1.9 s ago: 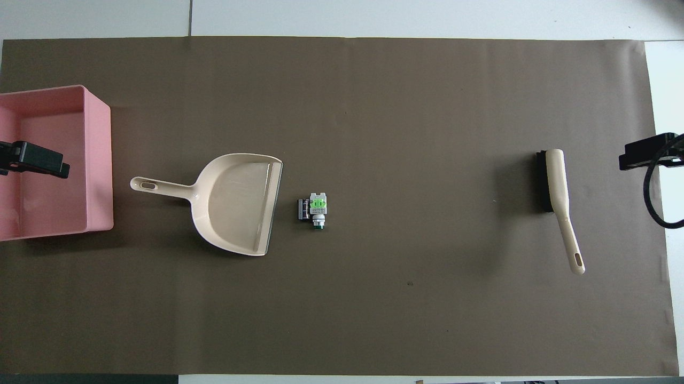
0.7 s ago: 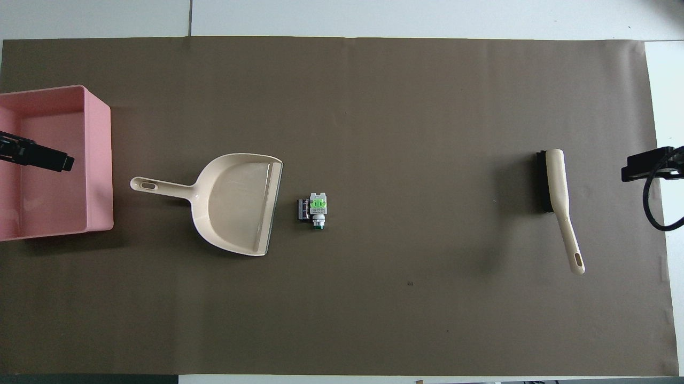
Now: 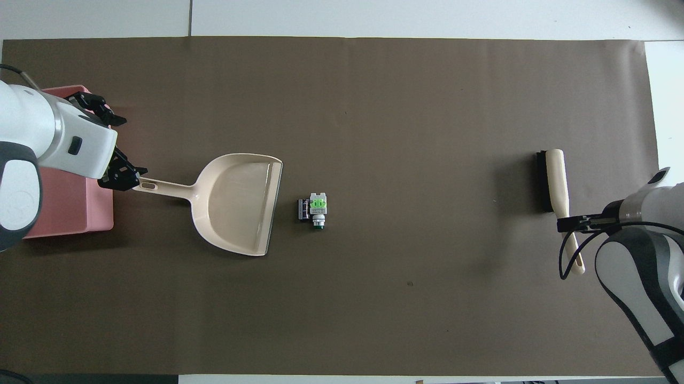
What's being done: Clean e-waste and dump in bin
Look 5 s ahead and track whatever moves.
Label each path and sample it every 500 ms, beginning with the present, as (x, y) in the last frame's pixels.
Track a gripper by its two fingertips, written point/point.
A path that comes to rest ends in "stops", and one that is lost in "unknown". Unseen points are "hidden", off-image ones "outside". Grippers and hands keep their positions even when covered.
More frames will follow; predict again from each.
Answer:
beige dustpan: (222, 202) (222, 202) (222, 202) (222, 202) (223, 199) (213, 193) (208, 192) (221, 198) (228, 202) stops
beige hand brush: (559, 205) (559, 205) (559, 205) (559, 205) (552, 204) (512, 197) (456, 199) (397, 229) (356, 230) (339, 226) (312, 225)
green and white push-button switch: (318, 211) (318, 211) (318, 211) (318, 211) (318, 211) (318, 211) (318, 211) (318, 211) (318, 211) (318, 211) (298, 210)
small black electronic component: (303, 209) (303, 209) (303, 209) (303, 209) (303, 209) (303, 209) (303, 209) (303, 209) (303, 209) (303, 209) (284, 214)
robot's left gripper: (139, 169)/(120, 124) (159, 183)/(157, 142) (171, 201)/(172, 163) (174, 205)/(175, 167) (181, 199)/(181, 177) (174, 195)/(174, 181) (163, 194)/(164, 180) (182, 204)/(182, 190) (186, 209)/(185, 195) stops
robot's right gripper: (602, 225)/(560, 226) (594, 231)/(554, 233) (586, 232)/(554, 235) (580, 234)/(557, 236) (567, 234)/(556, 235) (543, 214)/(531, 214) (456, 236)/(444, 235) (393, 272)/(382, 272) (359, 263)/(348, 264) (346, 264)/(335, 265) (324, 259)/(313, 261)

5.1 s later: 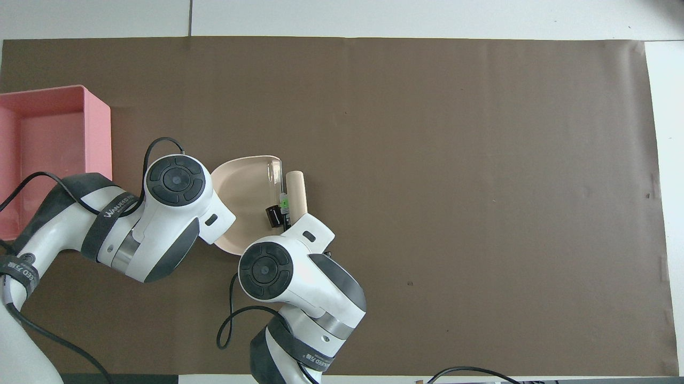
beige dustpan: (232, 206) (230, 204) (221, 202) (179, 188) (117, 175) (61, 175) (18, 178) hidden hidden hidden hidden
beige hand brush: (301, 224) (264, 210) (290, 207) (432, 173) (534, 170) (562, 190) (558, 197) (556, 200) stops
green and white push-button switch: (287, 209) (255, 197) (249, 195) (214, 182) (160, 165) (97, 159) (33, 160) hidden hidden (12, 169) (68, 180)
small black electronic component: (275, 217) (230, 233) (220, 224) (190, 204) (153, 178) (93, 179) (29, 194) hidden hidden (67, 206) (78, 202)
robot's left gripper: (188, 214)/(187, 200) (188, 214)/(188, 200) (180, 207)/(180, 193) (135, 192)/(136, 177) (66, 183)/(66, 166) outside outside outside outside outside outside
robot's right gripper: (309, 258)/(299, 259) (269, 244)/(257, 245) (300, 242)/(288, 242) (443, 201)/(429, 199) (560, 203)/(548, 203) (575, 223)/(564, 223) (566, 228)/(556, 228) (567, 230)/(557, 230) (570, 230)/(560, 231) (578, 230)/(554, 231) (593, 200)/(550, 200)

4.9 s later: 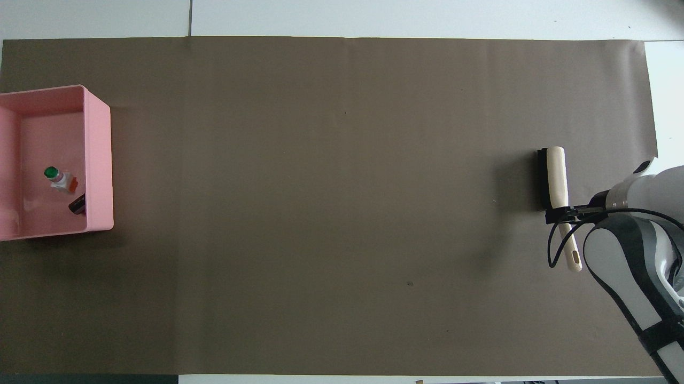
beige dustpan: hidden hidden (0, 149) (46, 156) (163, 174) (223, 187) (229, 189) stops
green and white push-button switch: (61, 179) (84, 183) (88, 183) hidden hidden hidden hidden hidden hidden hidden hidden
small black electronic component: (79, 204) (74, 197) (72, 191) hidden hidden hidden hidden hidden hidden hidden hidden
robot's left gripper: outside outside outside outside (110, 171)/(113, 154) (191, 187)/(193, 172) (188, 187)/(189, 173) (189, 191)/(190, 177) (187, 195)/(189, 170) (134, 208)/(124, 167) (140, 203)/(104, 180)
robot's right gripper: (589, 217)/(549, 218) (622, 169)/(573, 167) outside/(646, 149) outside/(663, 141) outside/(668, 145) outside/(637, 149) outside/(637, 150) outside/(635, 155) outside/(629, 153) outside/(620, 153) outside/(620, 153)

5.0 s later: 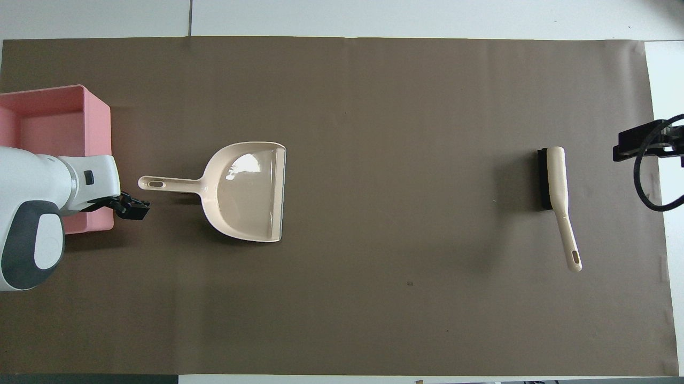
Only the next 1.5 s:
robot's left gripper: (140, 203)/(104, 180) (117, 155)/(67, 153) (64, 151)/(3, 151) (57, 171)/outside

